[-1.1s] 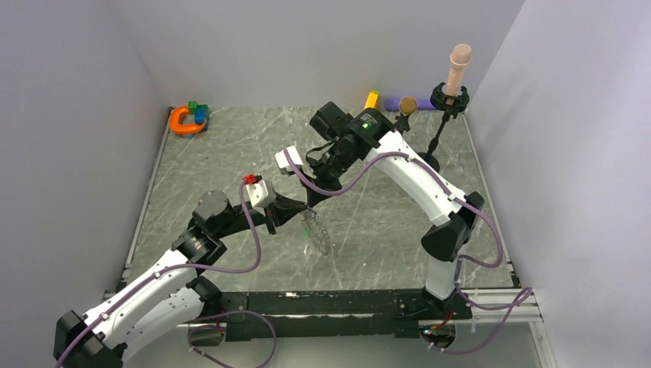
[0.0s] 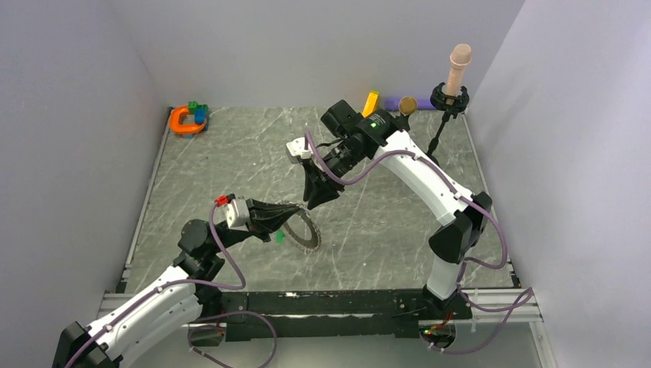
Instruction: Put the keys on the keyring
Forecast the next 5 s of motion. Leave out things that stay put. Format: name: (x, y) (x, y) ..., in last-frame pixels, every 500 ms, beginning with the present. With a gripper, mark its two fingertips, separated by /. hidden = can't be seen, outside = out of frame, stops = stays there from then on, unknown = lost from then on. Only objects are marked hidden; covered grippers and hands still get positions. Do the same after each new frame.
large metal keyring: (302, 230) (301, 228) (299, 226) (298, 225) (302, 219) (324, 175) (322, 158) (317, 166) (312, 173) stops
green-tagged key: (280, 237) hidden hidden hidden (272, 228) (311, 194) (298, 168) (303, 158) (307, 149) stops
blue-tagged key: hidden hidden hidden (301, 211) (303, 204) (322, 167) (316, 154) (310, 170) (304, 184) stops
robot's left gripper: (299, 206)/(299, 206) (297, 205)/(297, 205) (296, 200)/(296, 200) (293, 202)/(293, 202) (303, 194)/(303, 194) (317, 149)/(317, 149) (317, 131)/(317, 131) (311, 151)/(312, 152) (276, 173)/(296, 182) (231, 174)/(252, 177) (213, 183)/(241, 192)
robot's right gripper: (308, 208)/(305, 202) (305, 206)/(305, 206) (304, 205)/(304, 205) (304, 202)/(302, 197) (322, 193)/(318, 179) (359, 192)/(360, 178) (362, 207)/(363, 193) (366, 207)/(367, 193) (368, 210)/(369, 195) (383, 199)/(398, 176) (422, 157)/(454, 140)

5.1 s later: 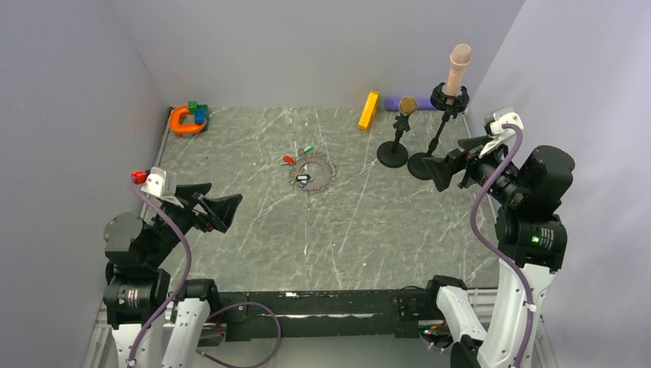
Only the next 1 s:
robot's right gripper: (425, 156)/(457, 141) (420, 163)/(449, 154) (421, 162)/(449, 154)

